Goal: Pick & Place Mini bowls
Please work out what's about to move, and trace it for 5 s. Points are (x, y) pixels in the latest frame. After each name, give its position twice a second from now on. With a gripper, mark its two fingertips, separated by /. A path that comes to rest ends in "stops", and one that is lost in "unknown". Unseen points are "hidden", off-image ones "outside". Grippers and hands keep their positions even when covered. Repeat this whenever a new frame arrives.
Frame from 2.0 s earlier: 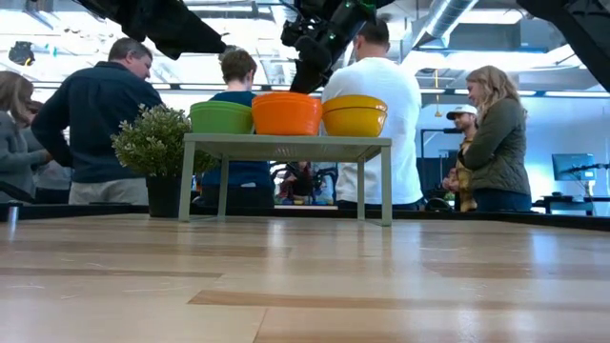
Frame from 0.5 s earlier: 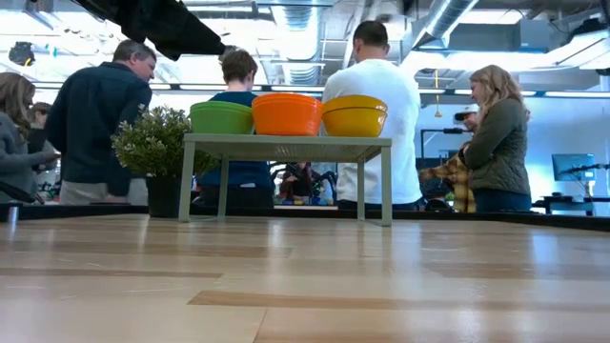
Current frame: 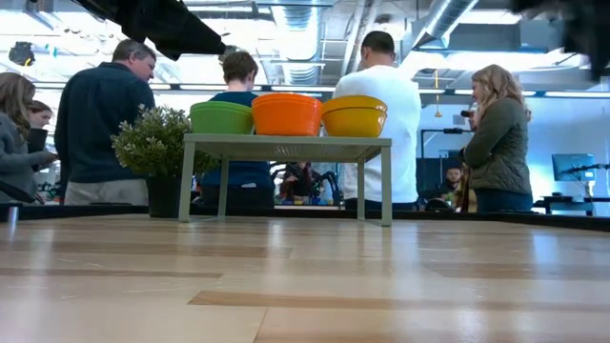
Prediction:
yellow mini bowl: hidden hidden hidden hidden hidden (599, 133) (433, 54) (371, 50) (351, 72) (356, 95) (356, 109)
robot's right gripper: (601, 68)/(597, 79) outside outside outside outside outside (440, 82)/(440, 83) (389, 42)/(389, 42) (369, 73)/(370, 74) (374, 97)/(374, 97) (374, 107)/(375, 107)

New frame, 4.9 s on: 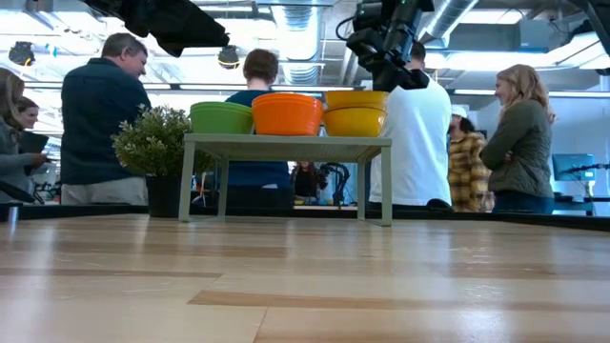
orange mini bowl: hidden hidden hidden hidden hidden hidden hidden hidden hidden (29, 156) (78, 132)
robot's left gripper: (227, 41)/(222, 34) (227, 40)/(222, 33) (227, 40)/(223, 33) (227, 40)/(223, 33) (215, 28)/(209, 19) (109, 52)/(99, 32) outside outside outside outside (79, 77)/(79, 77)
robot's right gripper: (375, 104)/(376, 104) (372, 113)/(373, 113) (370, 111)/(375, 115) (369, 82)/(375, 88) outside/(368, 8) (367, 27)/(364, 37) (358, 86)/(353, 93) stops

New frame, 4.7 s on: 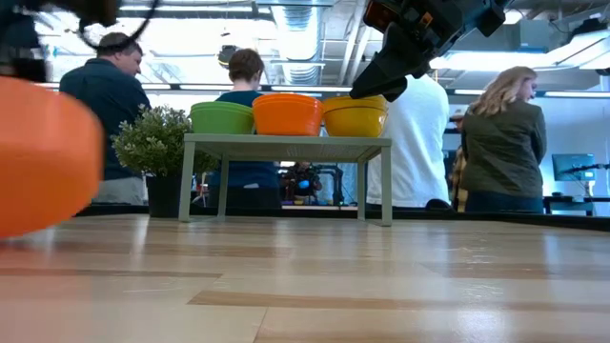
orange mini bowl: (29, 156) (112, 116) (194, 76) (277, 35) (283, 68) (285, 91) (282, 97) (283, 101) (283, 104) stops
robot's left gripper: outside (137, 62)/(136, 62) (225, 48)/(225, 47) (249, 25)/(249, 25) (256, 85)/(256, 85) (248, 88)/(247, 88) (247, 89)/(247, 89) (257, 85)/(252, 87) (271, 44)/(260, 48) outside (199, 6)/outside
robot's right gripper: (355, 87)/(351, 94) (355, 87)/(351, 94) (355, 88)/(352, 95) (357, 90)/(353, 97) (357, 90)/(354, 97) (359, 92)/(355, 99) (362, 96)/(358, 104) (362, 96)/(358, 104) (362, 96)/(358, 104) (362, 96)/(359, 104) (378, 22)/(374, 34)

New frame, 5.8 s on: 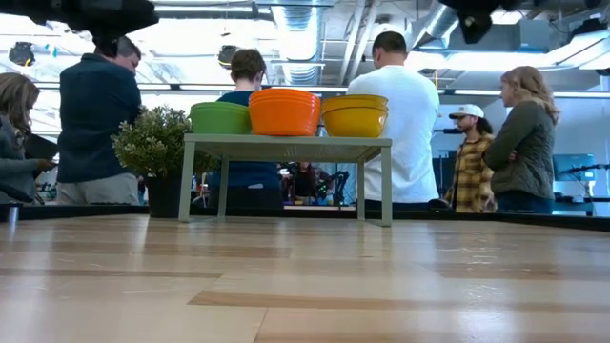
robot's left gripper: (160, 21)/(156, 12) (156, 20)/(151, 11) (160, 34)/(156, 25) (148, 32)/(141, 22) (149, 42)/(142, 33) (152, 57)/(145, 48) (151, 56)/(143, 47) (151, 56)/(143, 47) (152, 62)/(145, 53) (154, 68)/(147, 60) (154, 68)/(147, 60)
robot's right gripper: outside outside/(481, 4) (507, 10)/(497, 22) (505, 27)/(494, 38) (498, 42)/(488, 52) (489, 58)/(480, 68) (485, 66)/(477, 75) (485, 70)/(476, 79) (484, 76)/(476, 84) stops

